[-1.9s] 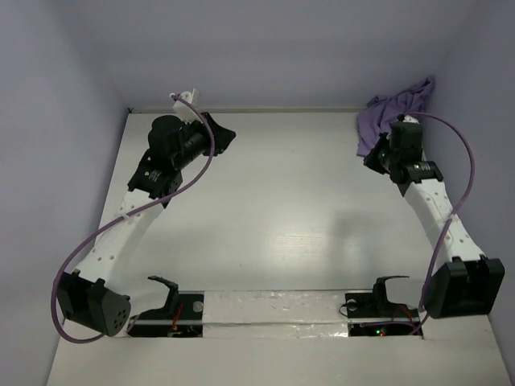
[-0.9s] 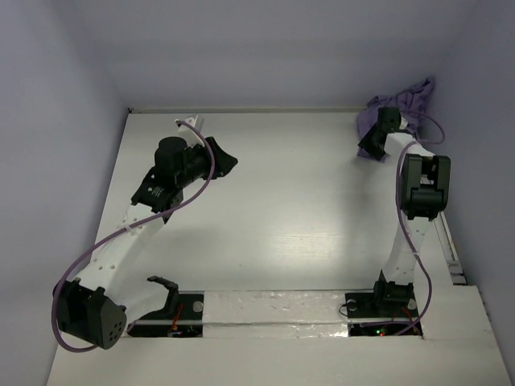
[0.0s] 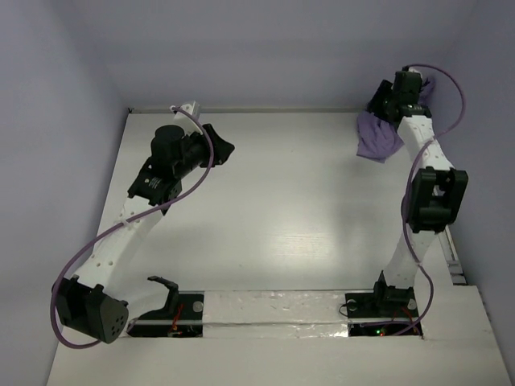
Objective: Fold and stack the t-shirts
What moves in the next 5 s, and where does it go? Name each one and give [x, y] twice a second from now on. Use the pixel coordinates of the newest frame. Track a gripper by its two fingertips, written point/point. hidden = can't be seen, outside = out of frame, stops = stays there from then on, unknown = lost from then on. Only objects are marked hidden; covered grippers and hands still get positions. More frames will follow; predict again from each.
purple t-shirt: [392, 121] [392, 121] [391, 122] [342, 139] [262, 165] [263, 209] [274, 208] [271, 200] [269, 195] stops
robot's left gripper: [225, 146]/[233, 146] [225, 149]/[233, 149] [223, 149]/[231, 149] [202, 130]/[211, 128] [196, 136]/[211, 131] [219, 186]/[235, 183] [231, 192]/[233, 192] [215, 148]/[224, 145] [192, 191]/[203, 186] [190, 236]/[200, 228] [192, 240]/[204, 231]
robot's right gripper: [370, 108]/[382, 114] [361, 140]/[371, 143] [366, 153]/[366, 153] [343, 49]/[343, 49] [376, 75]/[376, 75] [352, 143]/[352, 143] [341, 130]/[341, 131] [265, 217]/[273, 215] [247, 234]/[254, 231] [246, 235]/[254, 231] [245, 239]/[253, 235]

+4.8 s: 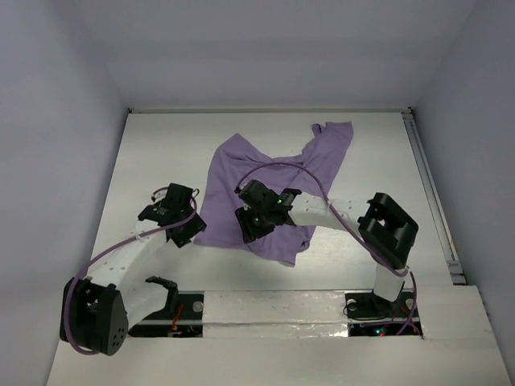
purple t-shirt: [269, 195] [269, 195] [269, 195] [269, 195] [269, 195] [269, 195] [269, 195] [269, 195] [269, 195] [266, 177] [273, 143]
robot's left gripper: [190, 239]/[202, 230] [194, 242]/[204, 235] [197, 237]/[199, 235] [196, 228]/[198, 226] [197, 230]/[199, 229] [197, 230]/[199, 229] [197, 230]/[199, 229] [197, 228]/[199, 227] [196, 224]/[198, 223] [196, 215]/[198, 214] [126, 56]/[128, 54]
robot's right gripper: [245, 241]/[253, 237] [243, 241]/[251, 237] [251, 236]/[252, 235] [246, 236]/[251, 233] [246, 237]/[250, 235] [245, 238]/[252, 235] [244, 240]/[251, 236] [256, 238]/[256, 238] [283, 242]/[283, 242] [288, 232]/[288, 232] [431, 82]/[431, 82]

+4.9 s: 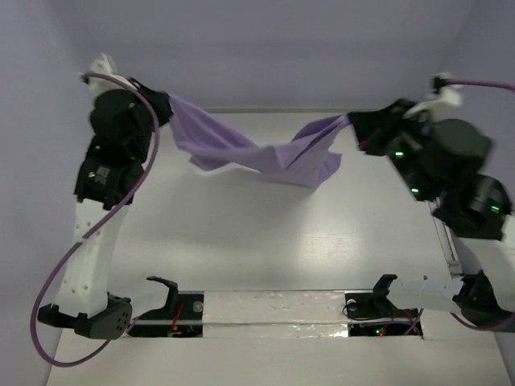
purple t-shirt: [262, 149] [306, 129] [262, 178] [273, 68] [274, 93] [276, 175] [278, 168] [277, 162] stops
robot's left gripper: [164, 95]/[166, 94] [65, 22]/[68, 19] [161, 69]/[163, 67] [147, 17]/[149, 15] [158, 115]/[160, 113] [173, 206]/[174, 204] [172, 183]/[173, 181] [178, 162]/[180, 160] [180, 160]/[185, 156] [169, 179]/[180, 169] [170, 196]/[181, 184]
robot's right gripper: [354, 109]/[354, 109] outside [395, 42]/[395, 42] outside [372, 128]/[372, 128] [345, 225]/[345, 225] [362, 192]/[362, 192] [364, 149]/[364, 149] [352, 146]/[352, 146] [359, 155]/[359, 155] [359, 204]/[366, 212]

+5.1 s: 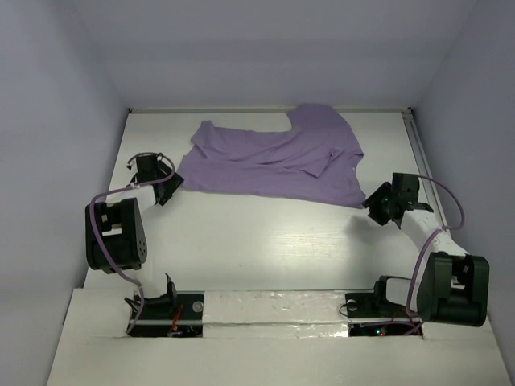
purple t-shirt: [276, 161] [275, 162] [272, 173] [274, 187] stops
robot's left gripper: [171, 194]/[182, 182] [178, 187]/[179, 186] [173, 215]/[174, 213] [159, 242]/[176, 216] [201, 180]/[203, 179] [229, 195]/[231, 194] [226, 199]/[229, 198] [225, 200]/[227, 200] [222, 202]/[224, 202] [215, 162]/[223, 159] [180, 156]/[190, 150]
robot's right gripper: [360, 204]/[367, 213] [358, 204]/[358, 204] [366, 213]/[366, 213] [365, 228]/[376, 245] [349, 190]/[349, 190] [323, 195]/[329, 200] [322, 201]/[326, 204] [320, 204]/[320, 205] [306, 177]/[307, 178] [302, 164]/[302, 164] [308, 156]/[308, 156]

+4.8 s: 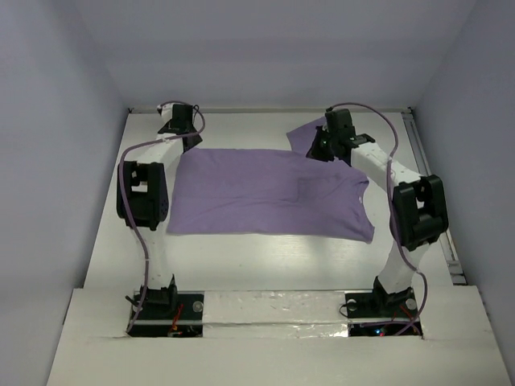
purple t-shirt: [274, 187] [274, 187] [274, 187] [274, 187] [274, 187] [274, 187] [274, 187] [274, 188] [269, 195] [270, 202] [270, 205]
robot's left gripper: [184, 148]/[195, 142] [182, 151]/[194, 146] [186, 146]/[189, 145] [185, 151]/[186, 151] [187, 151]/[189, 150] [189, 149]/[190, 148] [190, 148]/[191, 147] [191, 138]/[193, 137] [179, 141]/[181, 140] [166, 156]/[168, 155] [161, 187]/[179, 176]
robot's right gripper: [307, 156]/[307, 156] [308, 174]/[308, 174] [309, 165]/[309, 165] [328, 108]/[340, 114] [324, 113]/[334, 122] [321, 113]/[327, 121] [322, 121]/[322, 121] [332, 125]/[332, 125] [350, 156]/[350, 156] [356, 181]/[356, 181] [356, 214]/[369, 222]

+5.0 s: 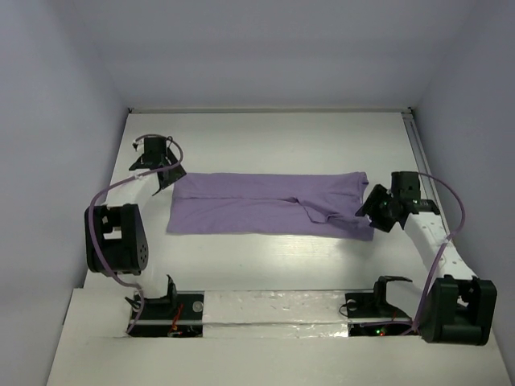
robot's left gripper: [161, 187]/[179, 176] [213, 181]/[215, 181] [215, 202]/[217, 201] [217, 202]/[219, 201] [230, 199]/[232, 199] [252, 208]/[255, 208] [252, 210]/[254, 210] [251, 210]/[254, 210] [240, 197]/[250, 197] [196, 190]/[202, 186] [186, 191]/[192, 186]
robot's right gripper: [357, 214]/[369, 222] [312, 210]/[317, 211] [311, 219]/[317, 219] [307, 208]/[307, 208] [314, 203]/[314, 203] [359, 178]/[365, 183] [359, 181]/[359, 181] [364, 164]/[364, 164] [364, 166]/[364, 166] [336, 210]/[336, 210] [338, 194]/[338, 194]

